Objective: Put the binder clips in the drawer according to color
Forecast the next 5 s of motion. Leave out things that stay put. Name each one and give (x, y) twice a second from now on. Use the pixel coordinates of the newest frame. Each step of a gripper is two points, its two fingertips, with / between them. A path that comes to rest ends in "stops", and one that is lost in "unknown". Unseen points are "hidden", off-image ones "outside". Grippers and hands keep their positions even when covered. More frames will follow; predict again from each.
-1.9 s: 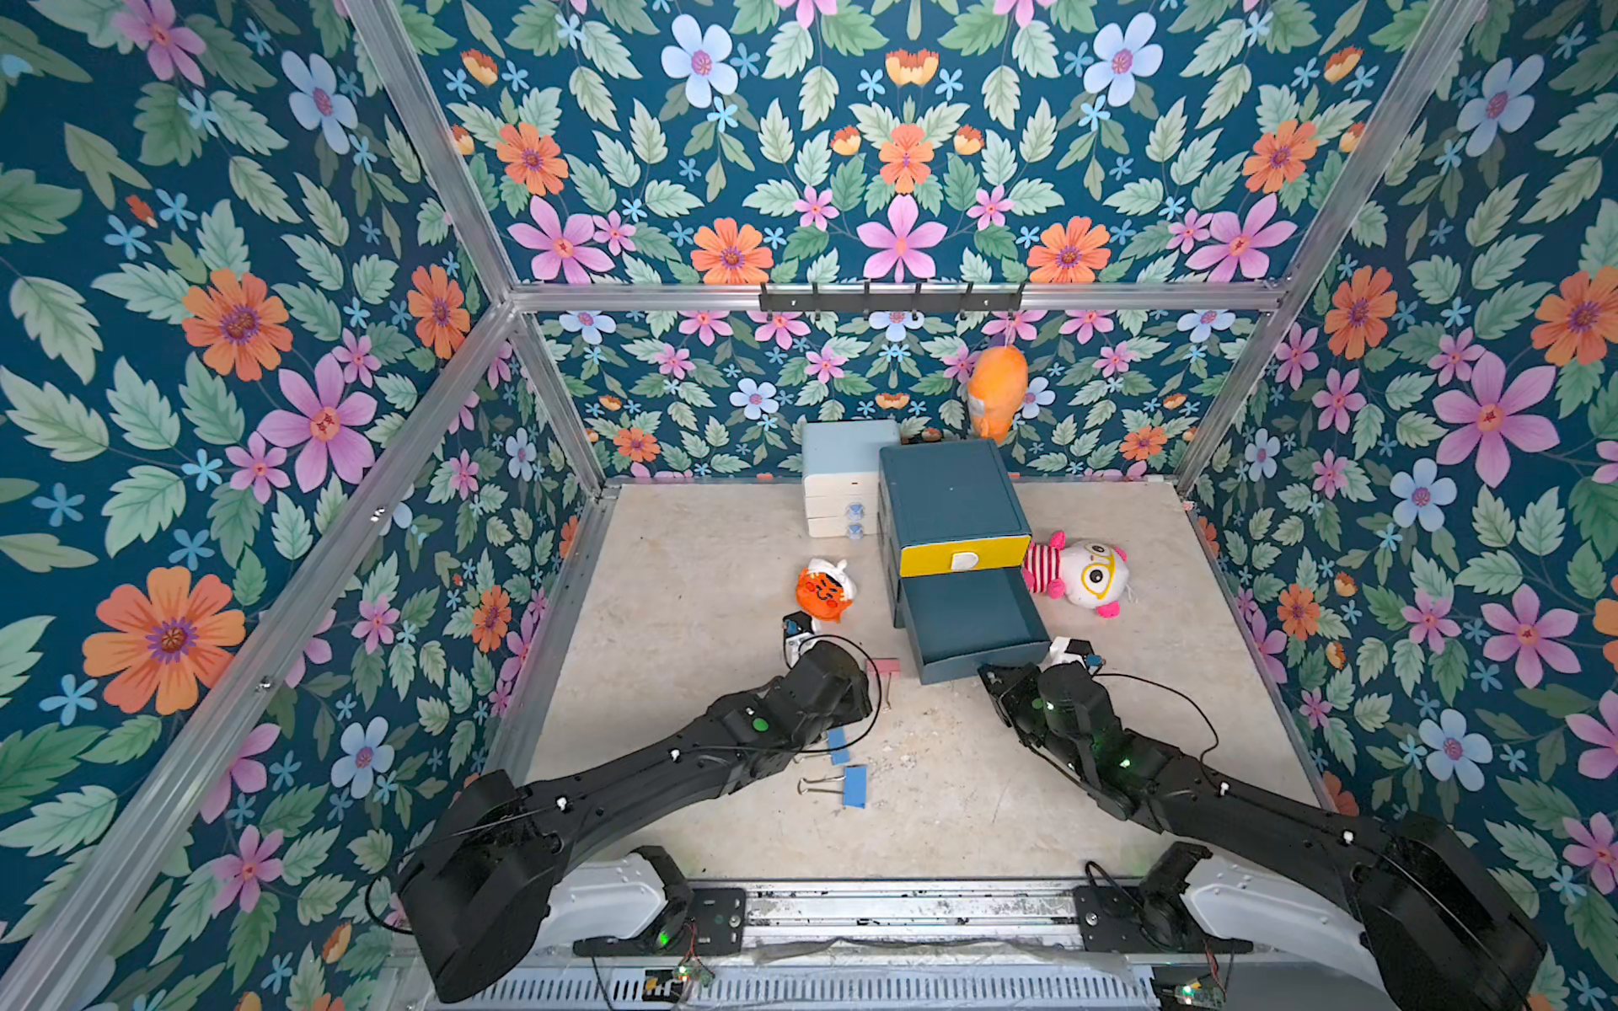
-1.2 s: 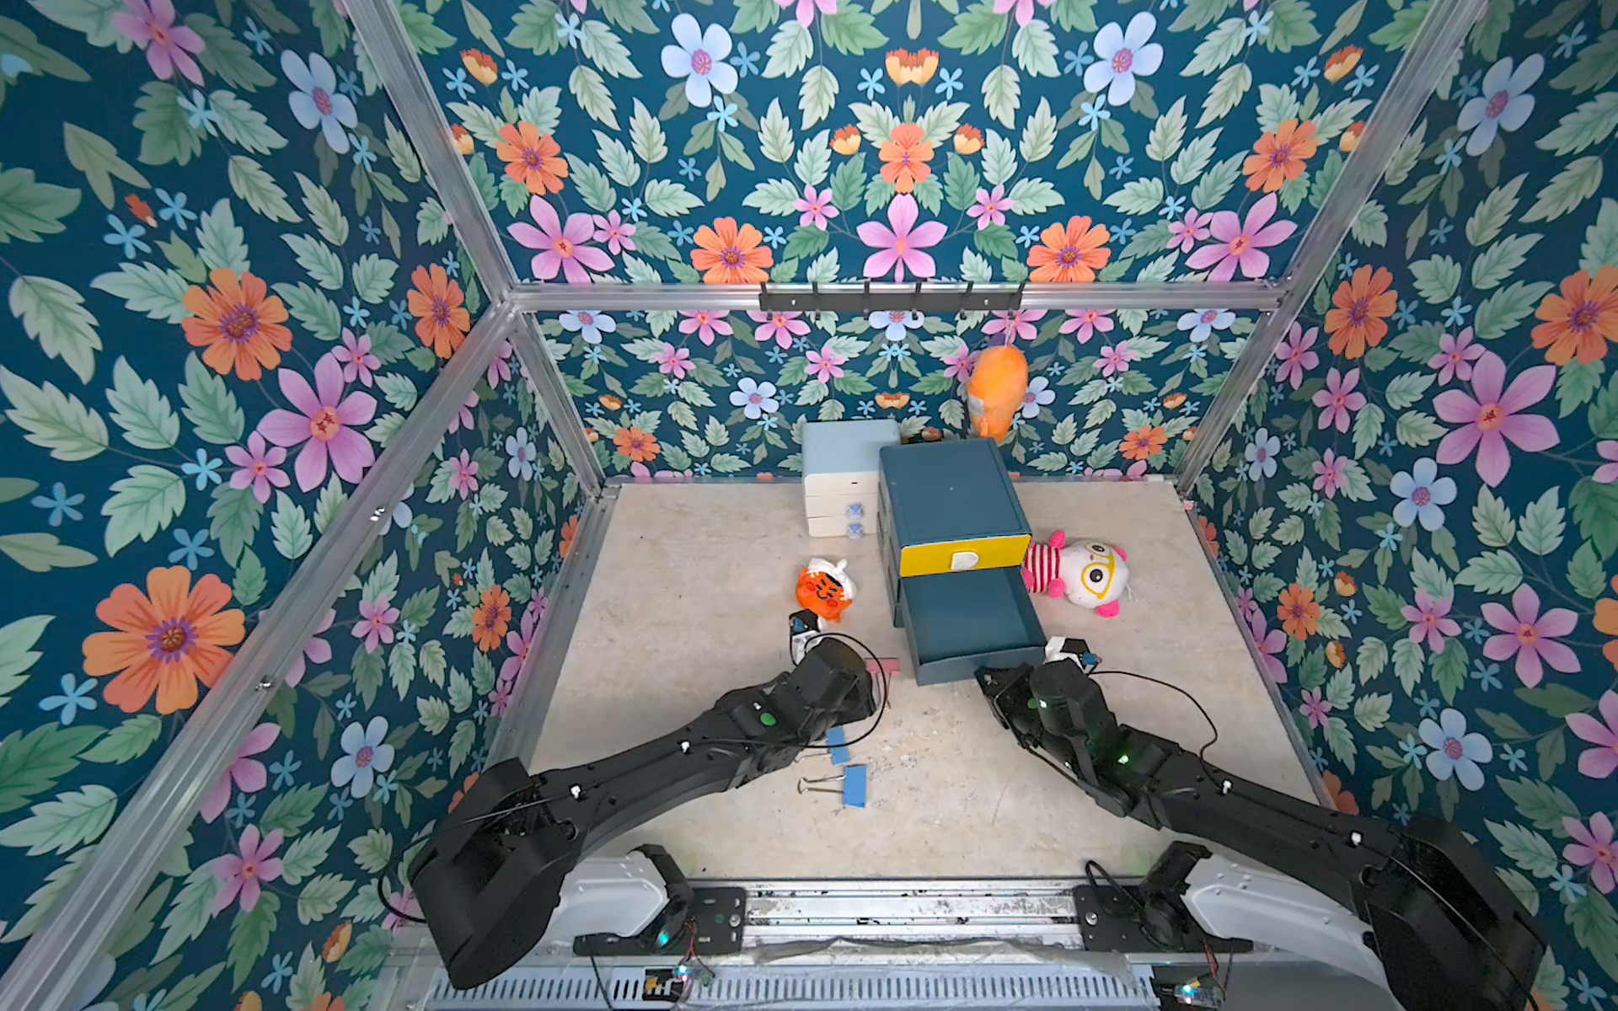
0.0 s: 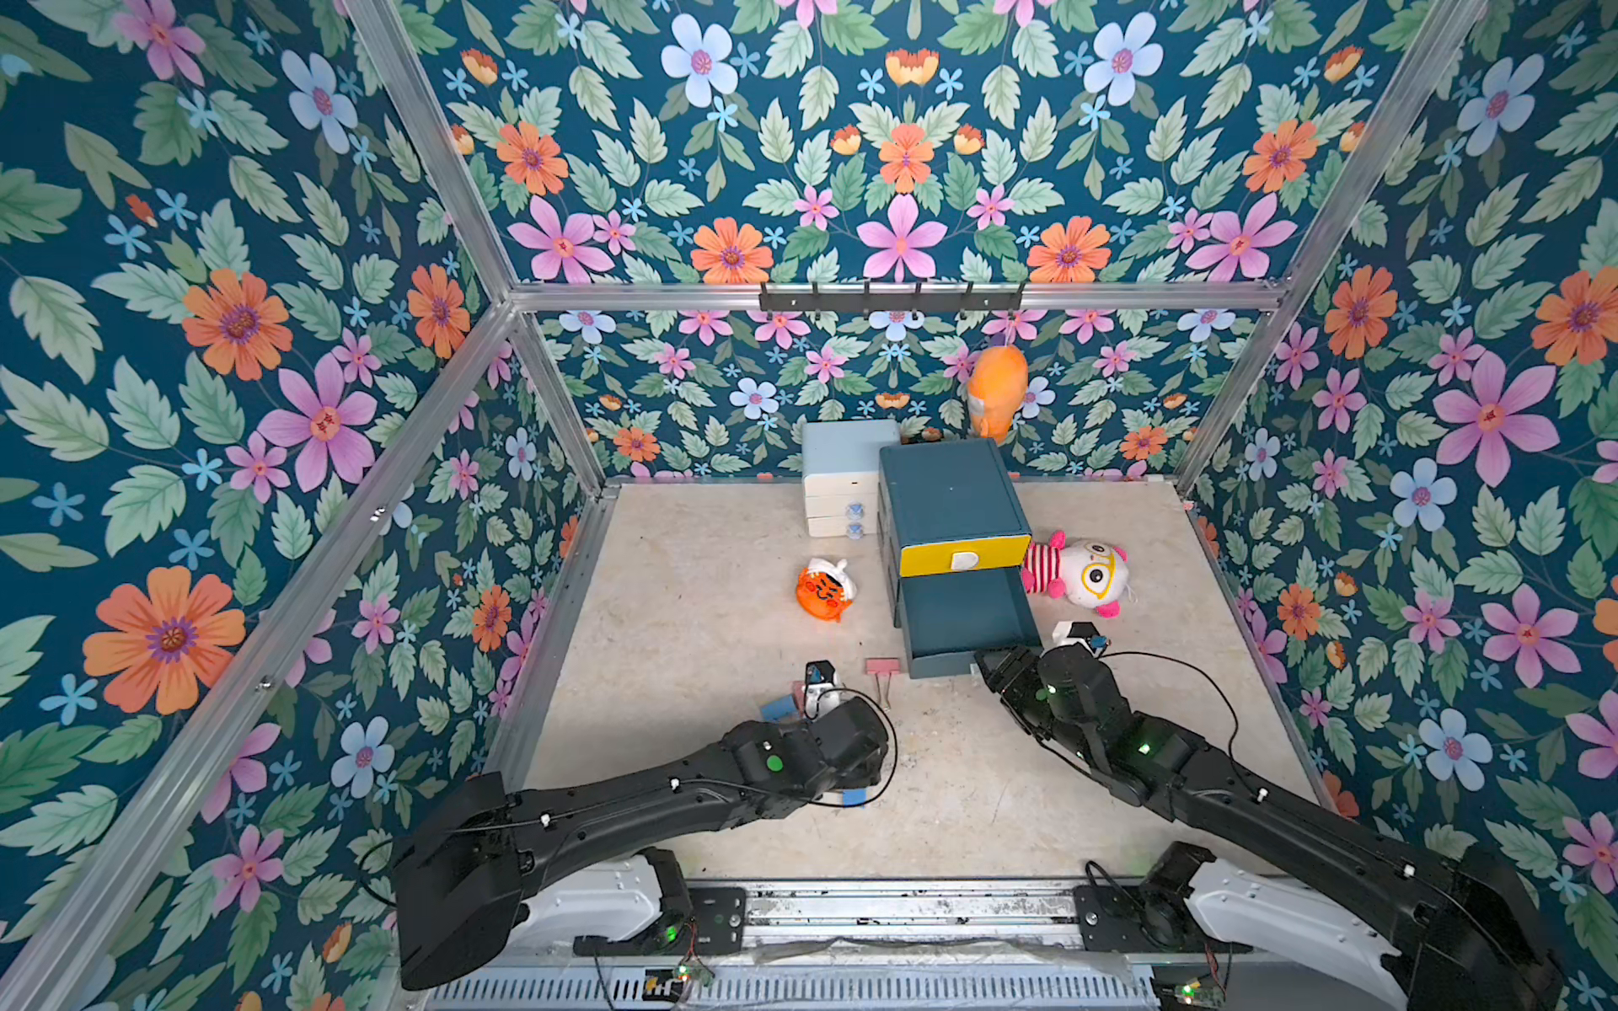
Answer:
blue binder clip: (842, 786) hidden hidden hidden hidden hidden hidden (958, 639) stops
left gripper: (857, 761)/(862, 786) (862, 784)/(859, 819) (862, 784)/(862, 814) (875, 781)/(875, 804) (916, 721)/(921, 739) (952, 650)/(960, 666) (919, 671)/(929, 691) (859, 737)/(865, 762) (841, 746)/(846, 774) (839, 746)/(844, 770) (854, 738)/(859, 757)
right gripper: (976, 660)/(983, 667) (999, 657)/(1006, 670) (1016, 657)/(1024, 670) (1034, 675)/(1039, 690) (1041, 683)/(1046, 697) (1036, 688)/(1041, 701) (1027, 690)/(1032, 702) stops

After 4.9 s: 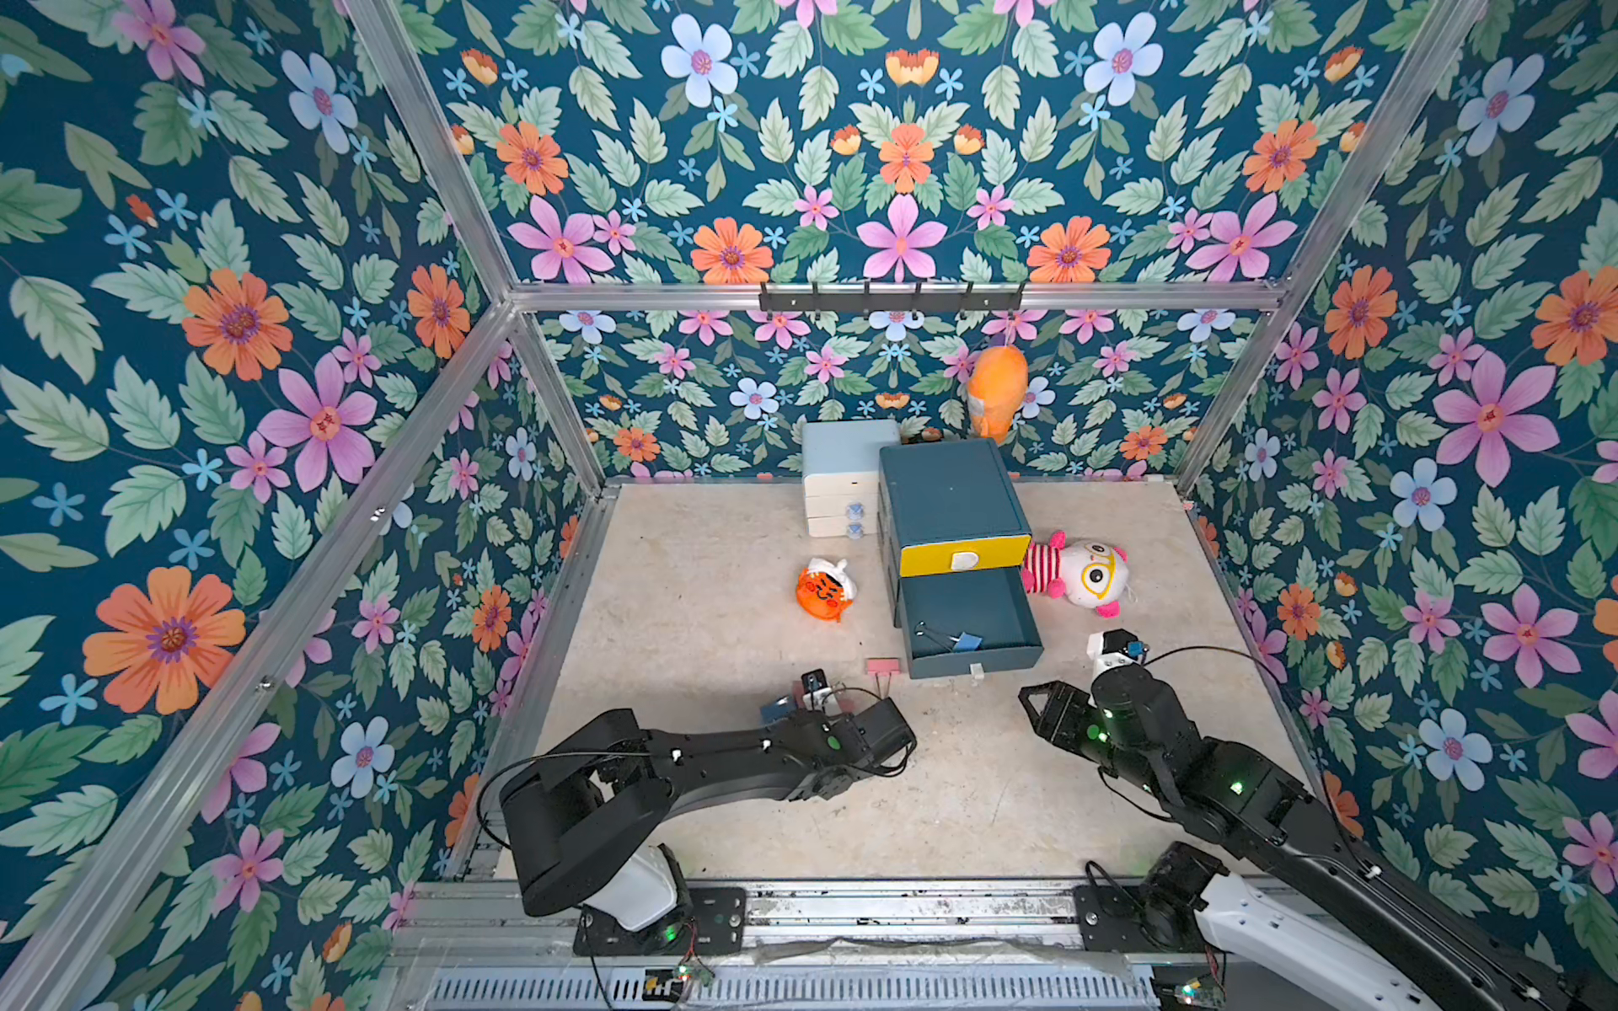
left gripper: (839, 748)/(844, 768) (910, 695)/(918, 713) (973, 614)/(983, 629) (938, 619)/(953, 637) (854, 695)/(870, 713) (806, 711)/(827, 718) (769, 715)/(796, 708) stops
right gripper: (1019, 690)/(1024, 700) (1019, 690)/(1024, 700) (1019, 687)/(1024, 700) (1006, 693)/(1011, 703) (996, 693)/(1001, 703) stops

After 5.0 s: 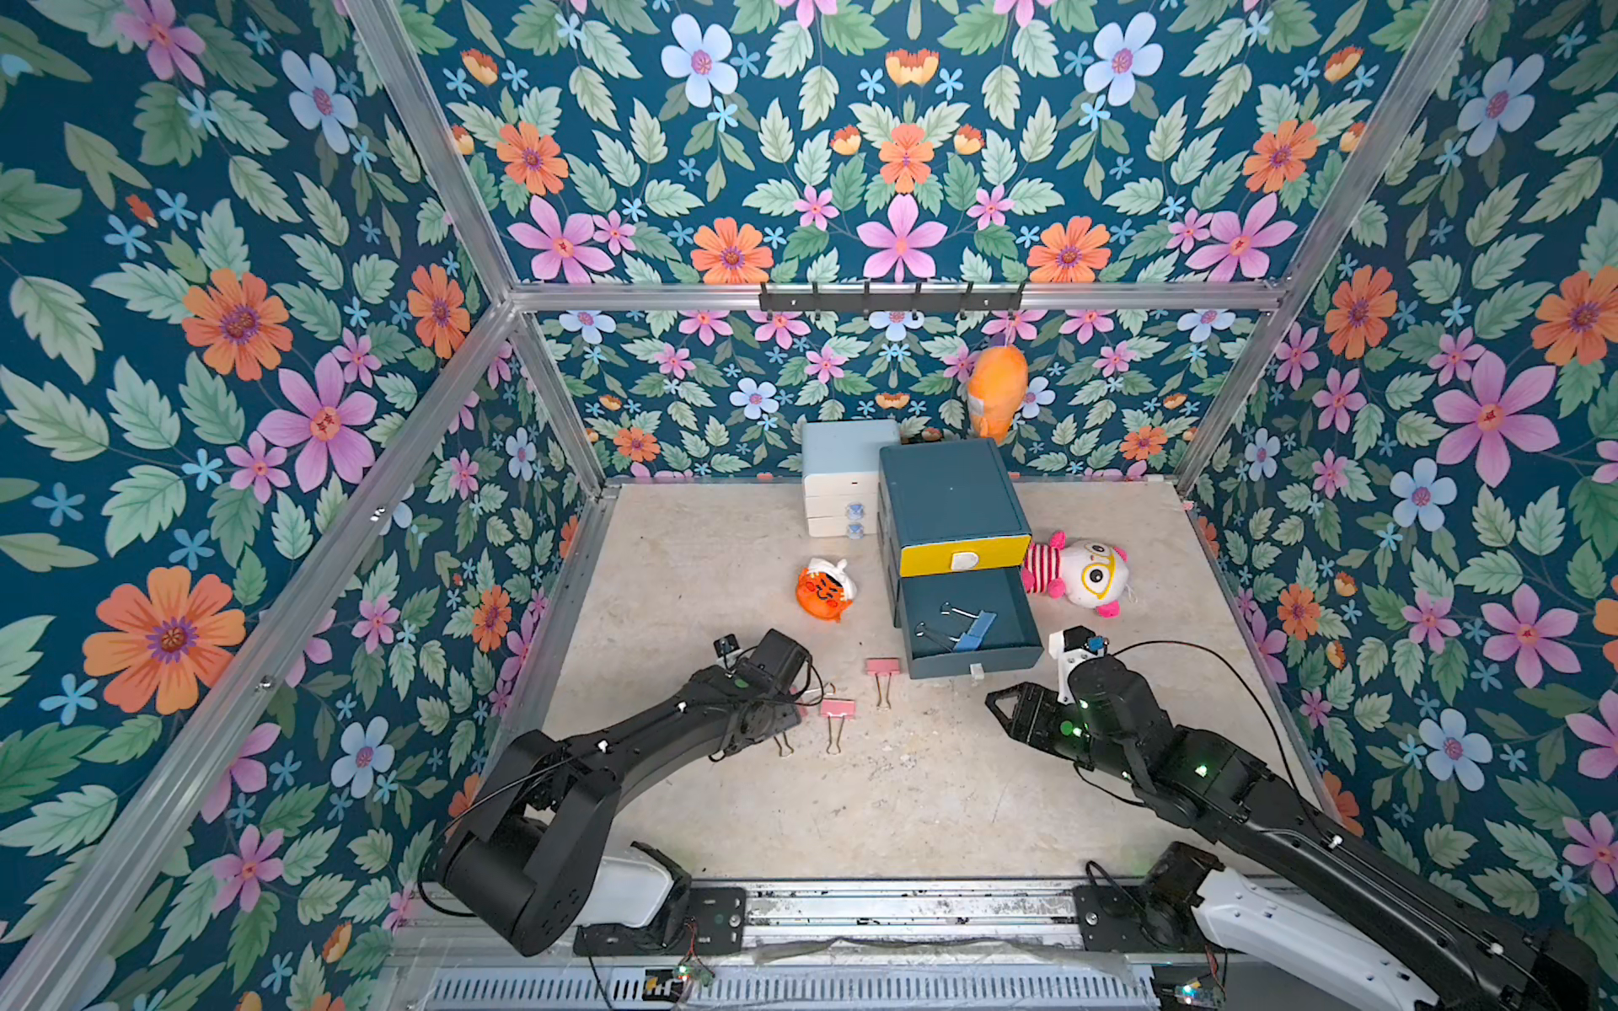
blue binder clip: (776, 723) (776, 723) (776, 723) (774, 720) hidden hidden hidden (951, 622) (949, 615) (948, 609) hidden
left gripper: (764, 723)/(789, 715) (764, 720)/(789, 713) (766, 720)/(789, 713) (764, 715)/(786, 708) (890, 624)/(910, 617) (936, 618)/(957, 610) (899, 638)/(922, 630) (842, 665)/(867, 657) (812, 710)/(838, 701) (789, 746)/(814, 736) (789, 746)/(814, 736)
right gripper: (986, 693)/(991, 703) (986, 690)/(991, 700) (986, 690)/(991, 700) (986, 690)/(991, 700) (991, 695)/(996, 705) (991, 699)/(996, 709) (980, 694)/(985, 703) (966, 687)/(971, 695) (974, 665)/(979, 673) (979, 641)/(984, 649) (967, 613)/(972, 622)

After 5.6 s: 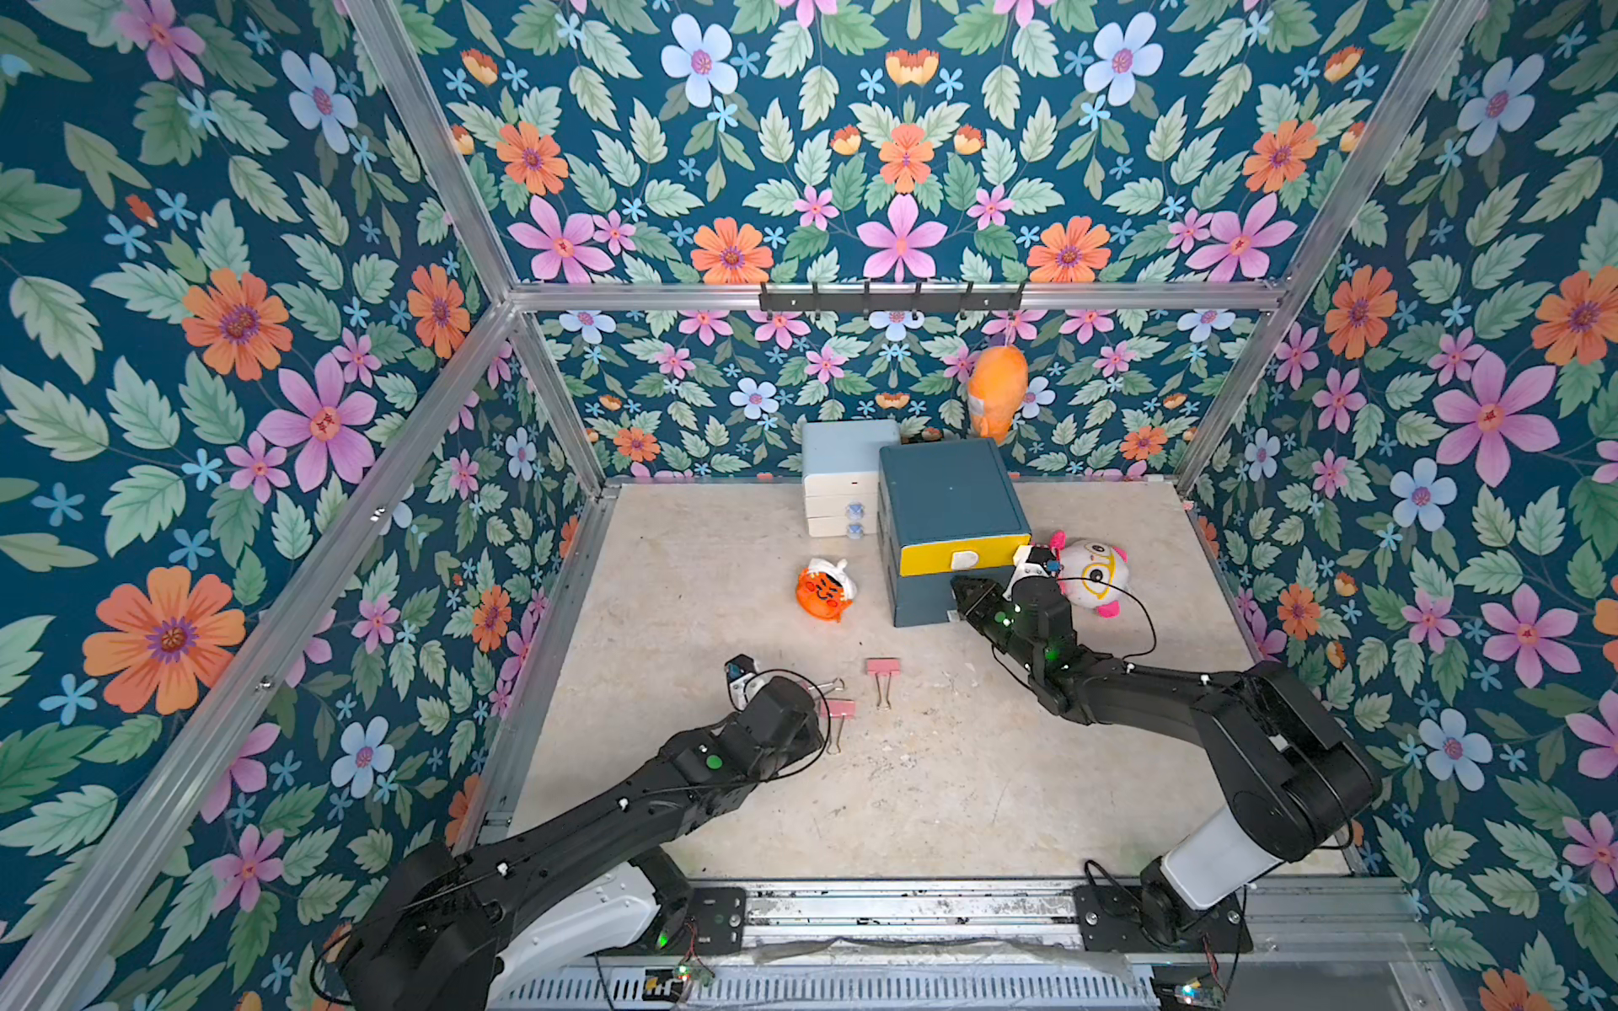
teal bottom drawer: (951, 589) (951, 589) (951, 589) (952, 596) (957, 614) (961, 632) (964, 646) stops
left gripper: (789, 746)/(814, 736) (790, 745)/(815, 735) (791, 744)/(816, 734) (793, 742)/(818, 732) (796, 740)/(821, 730) (799, 738)/(824, 728) (803, 735)/(828, 725) (806, 733)/(832, 723) (814, 729)/(842, 720) (821, 725)/(853, 717) (825, 719)/(854, 713)
right gripper: (953, 579)/(958, 589) (952, 592)/(958, 600) (951, 606)/(958, 610) (953, 624)/(961, 626) (958, 648)/(967, 649) (963, 672)/(973, 672) (971, 690)/(981, 690) (971, 695)/(981, 695) (978, 705)/(985, 709) (985, 714)/(989, 722) (988, 717)/(991, 727)

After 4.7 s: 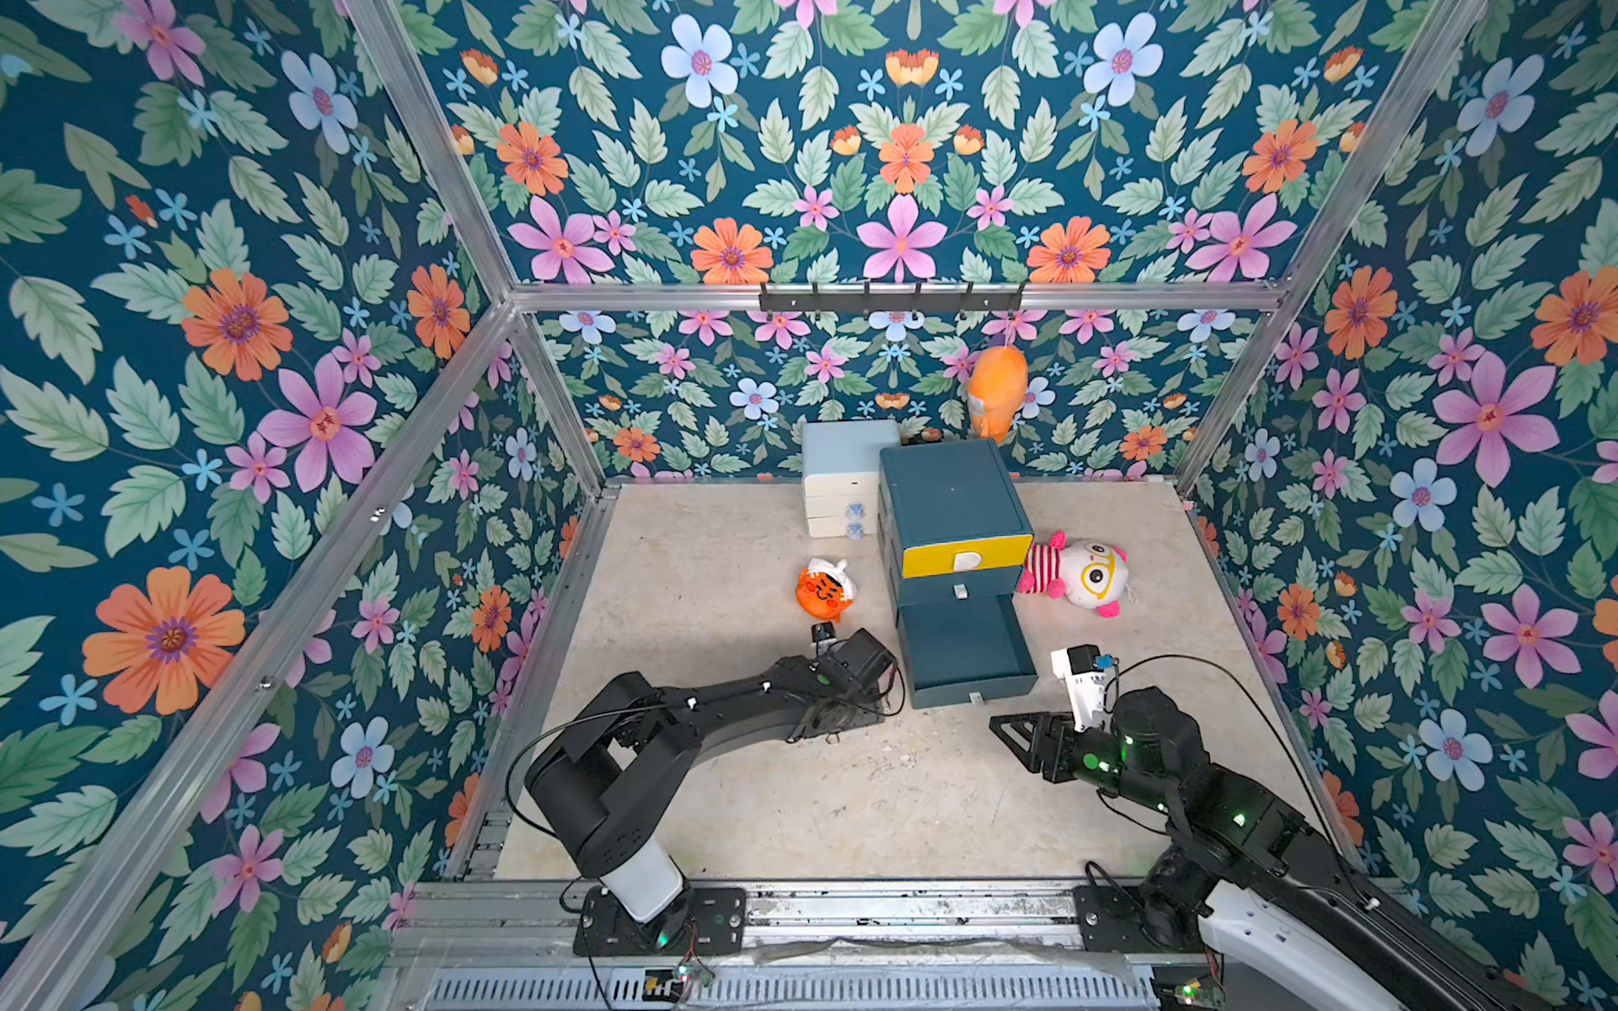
pink binder clip: (837, 715) (835, 714) (834, 712) (852, 696) (904, 666) (943, 657) stops
left gripper: (824, 723)/(857, 715) (826, 717)/(852, 712) (827, 710)/(848, 707) (845, 691)/(865, 687) (895, 661)/(916, 656) (930, 652)/(958, 647) (892, 669)/(920, 662) (873, 676)/(901, 671) (872, 675)/(895, 672) (876, 670)/(897, 666) (911, 658)/(931, 652)

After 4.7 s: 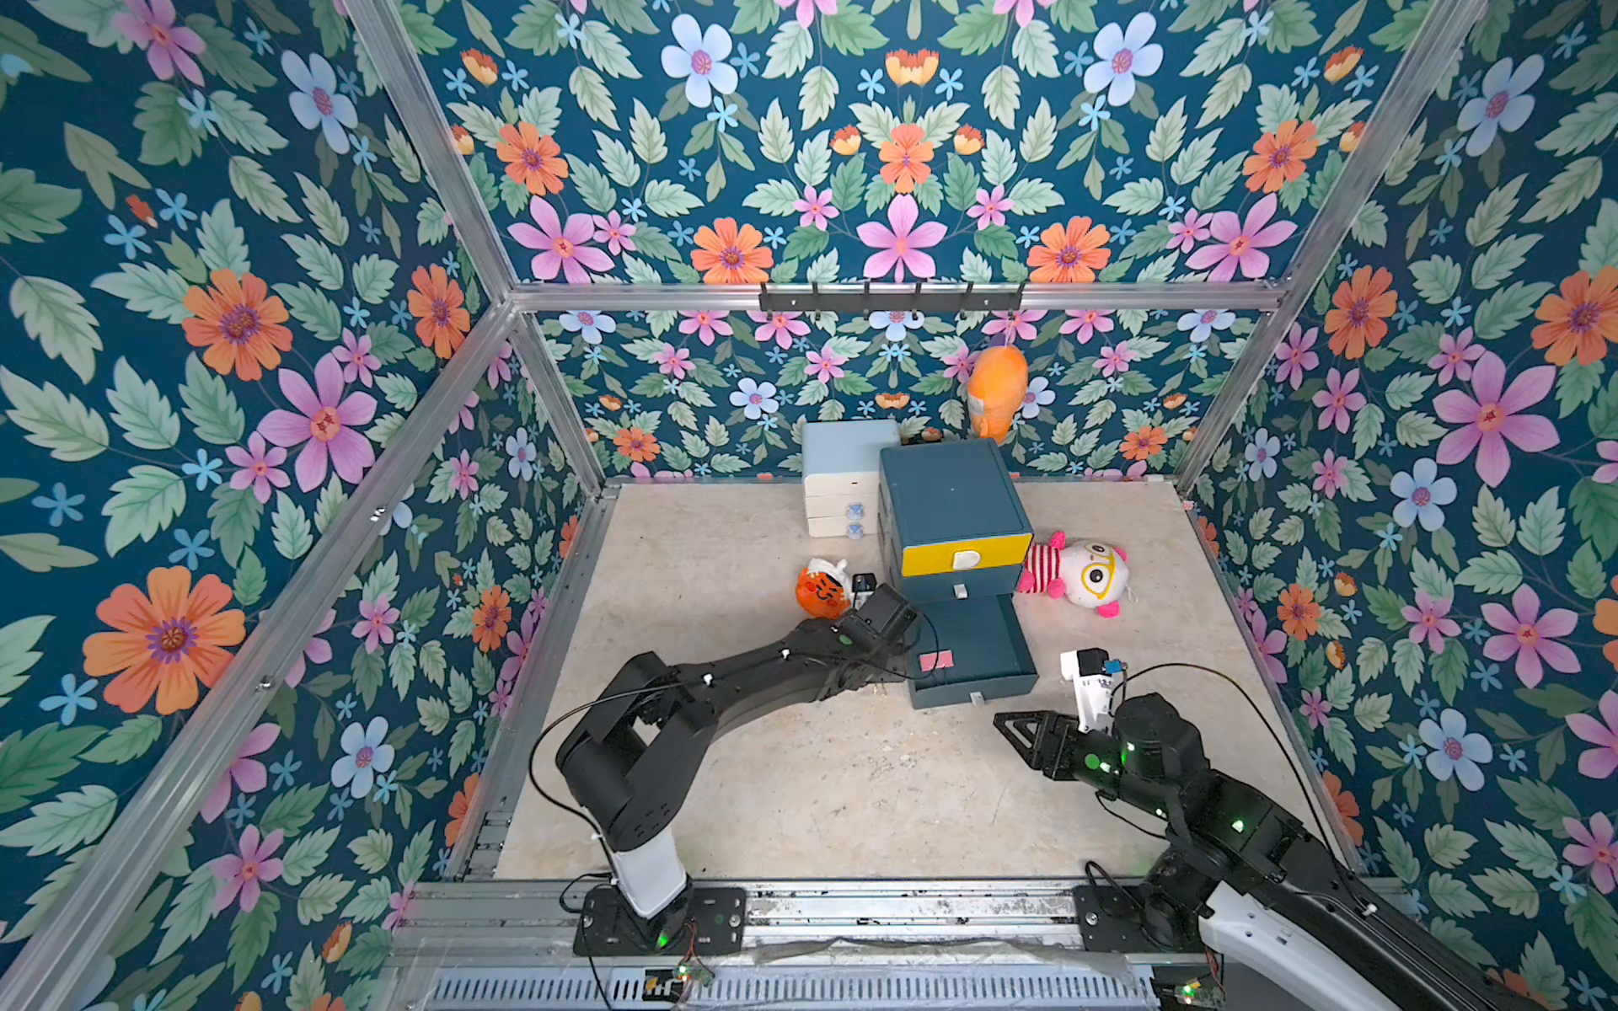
pink binder clip: (887, 667) hidden hidden hidden (961, 650) (961, 650) (961, 650) hidden hidden hidden (961, 652)
left gripper: (877, 667)/(898, 662) (933, 651)/(953, 646) (954, 651)/(979, 646) (903, 670)/(931, 664) (818, 699)/(848, 692) (799, 701)/(827, 693) (801, 700)/(824, 693) (906, 673)/(926, 665) (940, 670)/(963, 662) (928, 673)/(955, 665) (890, 677)/(918, 670)

